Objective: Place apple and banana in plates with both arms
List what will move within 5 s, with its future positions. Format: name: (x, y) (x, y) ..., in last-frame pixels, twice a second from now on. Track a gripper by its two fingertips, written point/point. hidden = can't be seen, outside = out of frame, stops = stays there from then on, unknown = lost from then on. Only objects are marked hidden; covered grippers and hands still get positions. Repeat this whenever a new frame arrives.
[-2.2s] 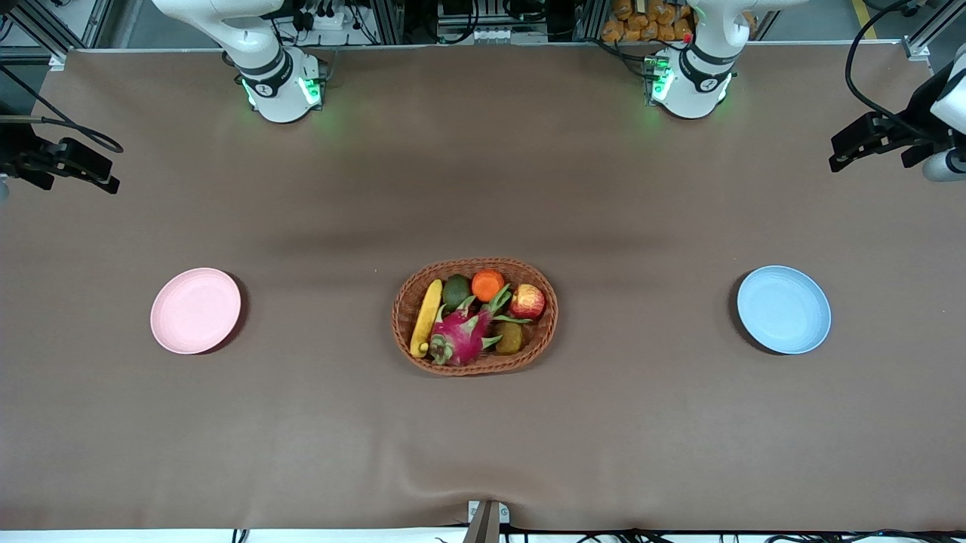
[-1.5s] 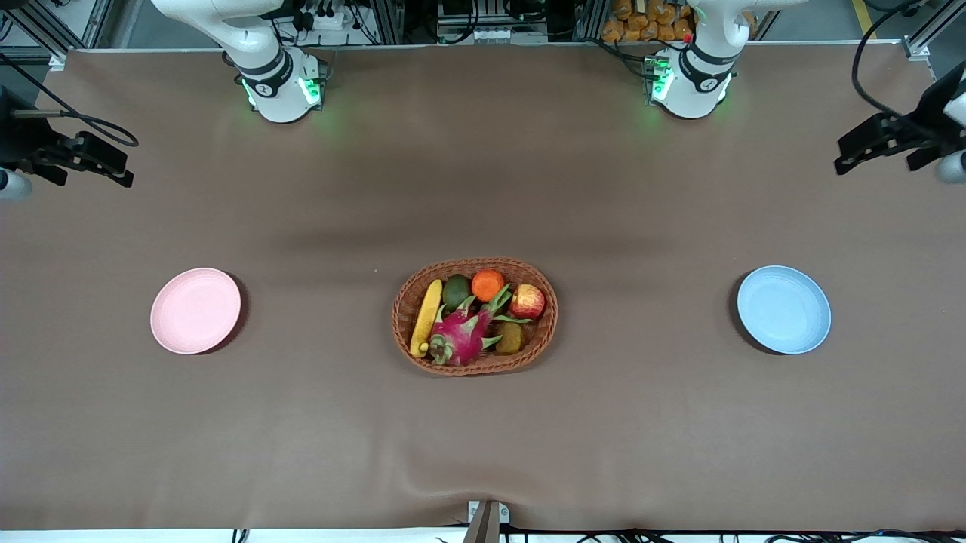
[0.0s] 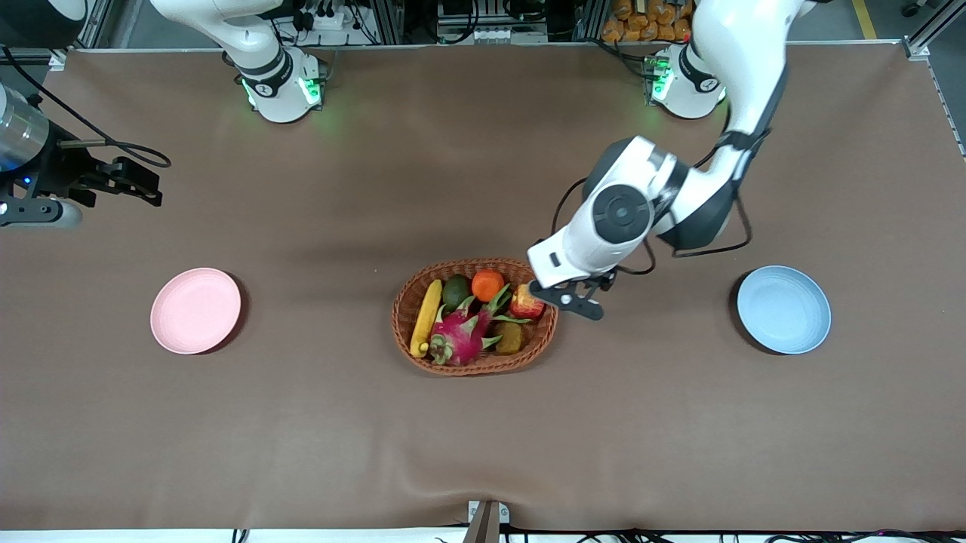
red-yellow apple: (527, 302) (527, 302) hidden hidden hidden hidden (613, 296) (712, 298) (786, 301) (780, 304) (771, 305)
robot's left gripper: (541, 266)/(583, 283) (520, 288)/(556, 301) (514, 289)/(542, 299) (513, 297)/(541, 308) (511, 300)/(540, 311) (508, 303)/(535, 313) (541, 294)/(574, 301) (726, 306)/(758, 300) (796, 310)/(818, 302) (772, 311)/(792, 303) (780, 324)/(810, 313)
robot's right gripper: (97, 201)/(158, 201) (97, 204)/(158, 203) (92, 204)/(152, 205) (84, 203)/(144, 202) (81, 202)/(142, 200) (83, 201)/(143, 199) (101, 195)/(158, 192) (195, 188)/(248, 172) (290, 208)/(335, 180) (330, 265)/(362, 226) (364, 305)/(379, 260)

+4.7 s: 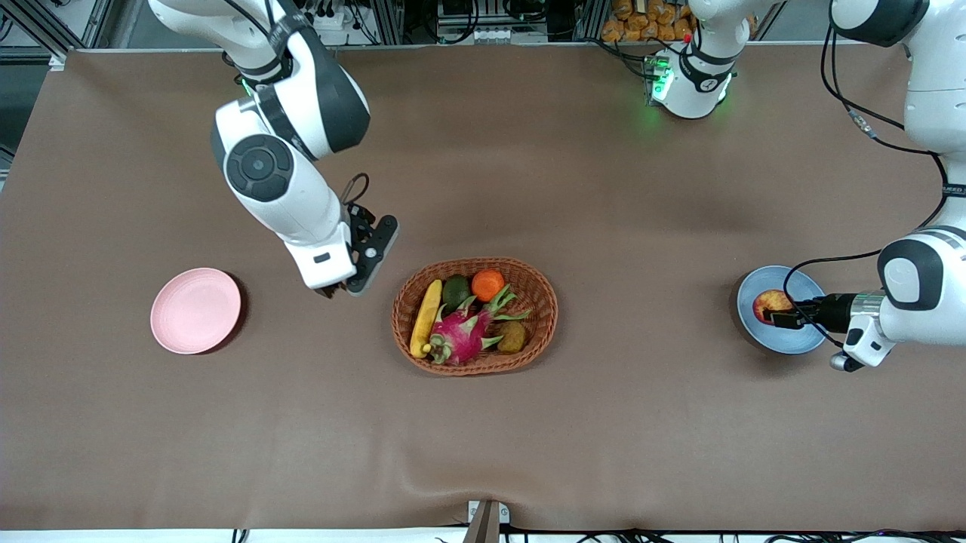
yellow banana: (426, 317) (426, 317) (426, 317) (426, 317) (426, 317) (426, 317) (426, 317) (426, 317) hidden hidden (391, 290)
robot's left gripper: (766, 315)/(787, 306) (817, 320)/(853, 310) (889, 249)/(936, 234) (826, 237)/(878, 214) (841, 242)/(892, 217) (854, 232)/(908, 208) (865, 203)/(925, 182) (858, 204)/(918, 183) stops
robot's right gripper: (343, 284)/(367, 241) (390, 312)/(397, 267) (416, 334)/(418, 290) (419, 355)/(420, 313) (420, 365)/(422, 324) (418, 369)/(420, 328) (421, 367)/(423, 327) (425, 360)/(426, 339) (429, 358)/(429, 344) (430, 345)/(430, 333) (392, 323)/(394, 309)

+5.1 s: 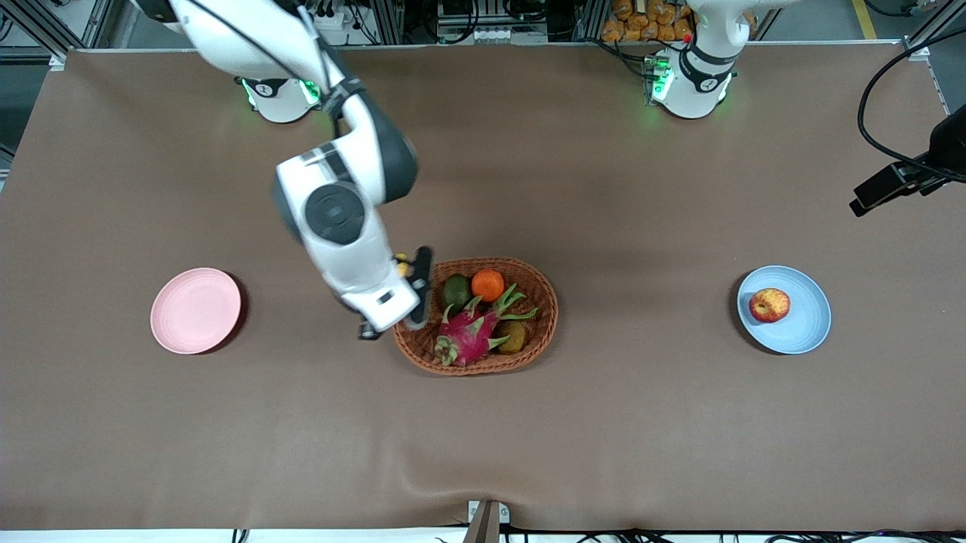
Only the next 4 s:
yellow banana: (391, 290) (327, 303) (273, 305) (219, 307) (189, 308) stops
robot's left gripper: (857, 211)/(916, 190) (856, 211)/(915, 191) (854, 211)/(914, 191) (855, 209)/(915, 190) (855, 208)/(915, 190) (854, 208)/(914, 190) (854, 205)/(918, 192) (844, 189)/(909, 182) (850, 187)/(915, 181)
robot's right gripper: (379, 326)/(381, 311) (298, 348)/(304, 334) (178, 360)/(189, 347) (139, 337)/(149, 327) (130, 340)/(154, 317) (79, 335)/(125, 301) (77, 260)/(137, 240) (46, 182)/(106, 183) (28, 173)/(88, 177)

